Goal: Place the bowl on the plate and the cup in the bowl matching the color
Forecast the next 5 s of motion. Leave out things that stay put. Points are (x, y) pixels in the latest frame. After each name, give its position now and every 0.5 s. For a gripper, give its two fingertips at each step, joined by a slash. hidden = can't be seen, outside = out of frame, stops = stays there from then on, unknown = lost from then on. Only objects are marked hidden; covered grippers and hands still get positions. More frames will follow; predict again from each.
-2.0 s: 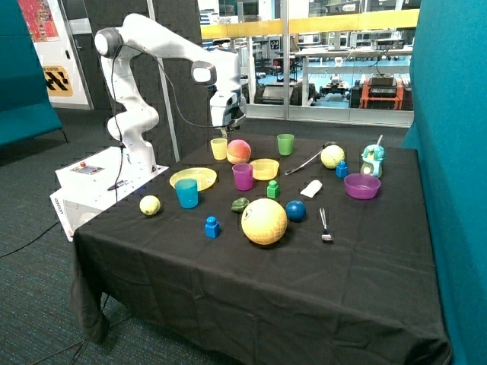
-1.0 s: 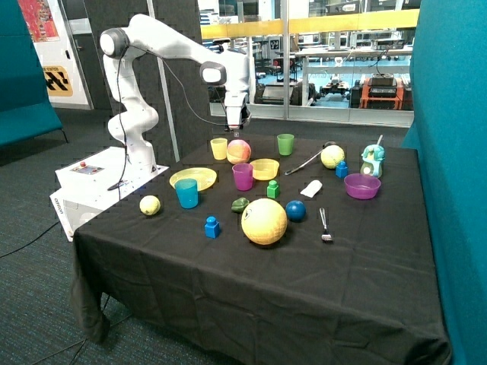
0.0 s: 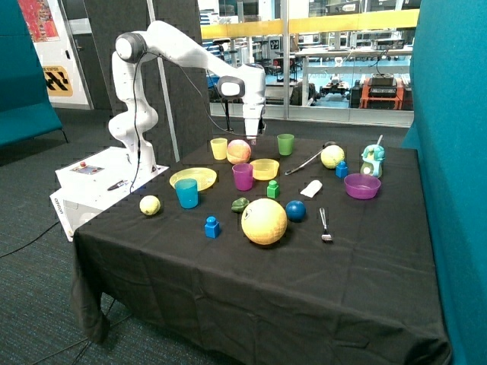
yellow bowl: (264, 169) (264, 169) (264, 169) (264, 169) (264, 169) (264, 169) (264, 169) (264, 169) (262, 169) (261, 164) (259, 156)
gripper: (255, 144)/(256, 141) (260, 151)/(261, 146) (262, 154)/(263, 150) (262, 159)/(263, 155) (263, 162)/(264, 158) (263, 165)/(264, 161) (263, 166)/(264, 163) (263, 167)/(263, 165) (263, 167)/(263, 166) (263, 165)/(263, 164) (261, 153)/(261, 153)

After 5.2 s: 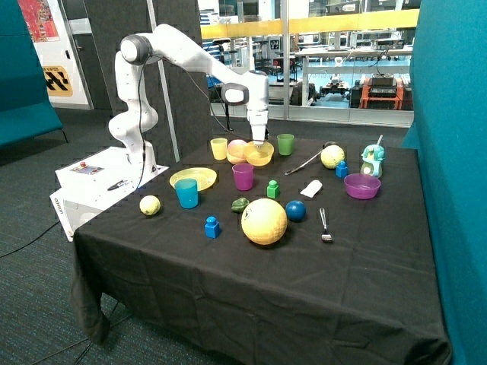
yellow bowl: (259, 154) (241, 143) (221, 143) (199, 148) (189, 156) (187, 164) (187, 168) (186, 171) (186, 176) stops
gripper: (258, 147)/(258, 146) (239, 137)/(239, 137) (221, 138)/(221, 137) (202, 143)/(202, 143) (194, 151)/(195, 151) (194, 160)/(194, 159) (193, 165)/(193, 164) (192, 166)/(192, 166) (191, 167)/(192, 165) (193, 160)/(196, 157) (199, 150)/(203, 145)

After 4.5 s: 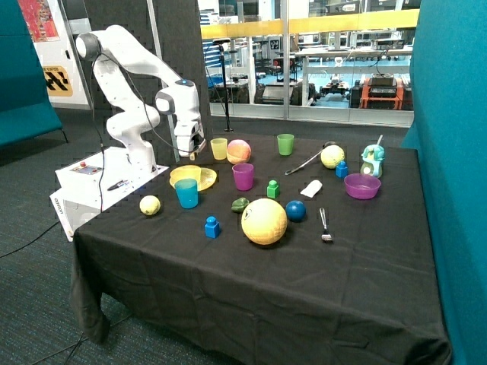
gripper: (193, 160)/(196, 157) (199, 150)/(203, 145) (203, 148)/(207, 143) (207, 142)/(211, 138) (209, 140)/(213, 137) (213, 142)/(217, 138) (214, 145)/(217, 142) (214, 150)/(218, 146) (216, 150)/(217, 148) stops

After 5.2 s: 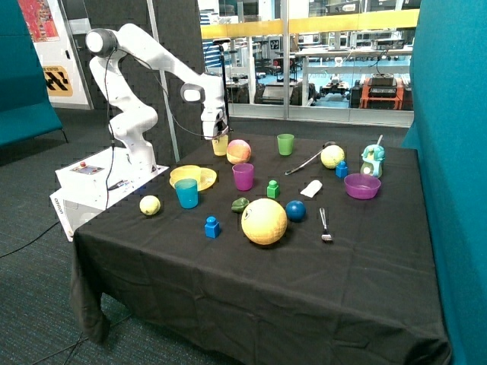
yellow cup: (220, 144) (218, 138) (210, 141) (201, 144) (193, 149) (189, 155) (187, 160) (187, 165) (188, 167) stops
gripper: (218, 143)/(219, 143) (217, 136)/(217, 136) (208, 135)/(208, 135) (196, 139)/(197, 139) (187, 147)/(187, 147) (182, 153)/(183, 152) (179, 160)/(180, 160) (180, 165)/(181, 164) (182, 166)/(182, 166) (182, 167)/(183, 167) (180, 170)/(183, 168)

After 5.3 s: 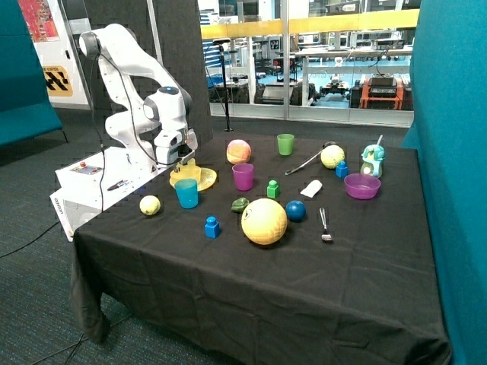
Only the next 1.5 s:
gripper: (178, 172)/(185, 167) (181, 169)/(187, 164) (182, 157)/(190, 151) (186, 148)/(192, 143)

